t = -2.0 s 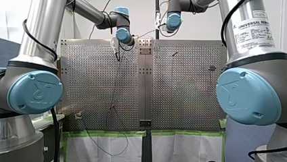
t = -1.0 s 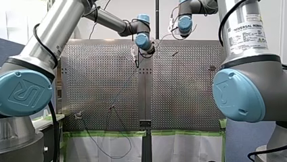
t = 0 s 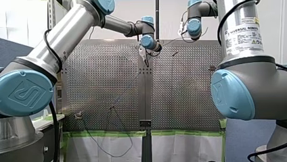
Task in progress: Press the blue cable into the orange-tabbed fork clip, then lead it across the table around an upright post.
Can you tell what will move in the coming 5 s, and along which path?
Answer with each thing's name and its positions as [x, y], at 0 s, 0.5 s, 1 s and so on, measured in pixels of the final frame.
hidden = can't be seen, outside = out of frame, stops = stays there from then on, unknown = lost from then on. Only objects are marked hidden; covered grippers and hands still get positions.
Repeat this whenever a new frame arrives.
blue cable: [127, 93] [128, 92] [128, 94] [128, 96] [128, 97] [129, 98] [130, 98] [132, 96] [135, 95] [139, 94] [143, 92]
robot's left gripper: [159, 48] [163, 44] [163, 46] [164, 54] [163, 56] [164, 65] stops
robot's right gripper: [196, 36] [200, 38] [201, 43] [202, 47] [201, 51] [198, 62] [196, 72] [197, 77] [200, 87] [204, 97] [210, 109]

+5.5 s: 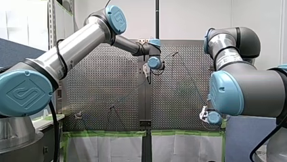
blue cable: [147, 90] [151, 90] [152, 90] [152, 90] [153, 90] [154, 91] stops
robot's left gripper: [162, 66] [162, 66] [162, 66] [161, 67] [158, 68] [159, 76] [154, 84] [156, 81] [153, 75] [157, 54] [160, 34]
robot's right gripper: [218, 120] [222, 126] [221, 133] [220, 133] [220, 133] stops

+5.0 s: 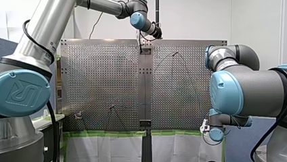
robot's left gripper: [160, 34] [163, 43] [168, 43] [167, 45] [166, 46] [162, 48] [160, 48] [160, 48] [160, 48] [153, 46] [150, 38]

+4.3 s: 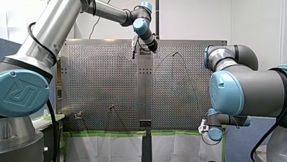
robot's left gripper: [156, 49] [151, 41] [149, 34] [147, 33] [149, 48] [146, 55] [143, 63] [140, 69] [137, 75] [134, 81] [131, 95]

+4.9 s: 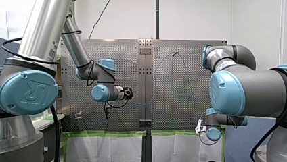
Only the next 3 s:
robot's left gripper: [132, 92] [126, 106] [127, 103] stops

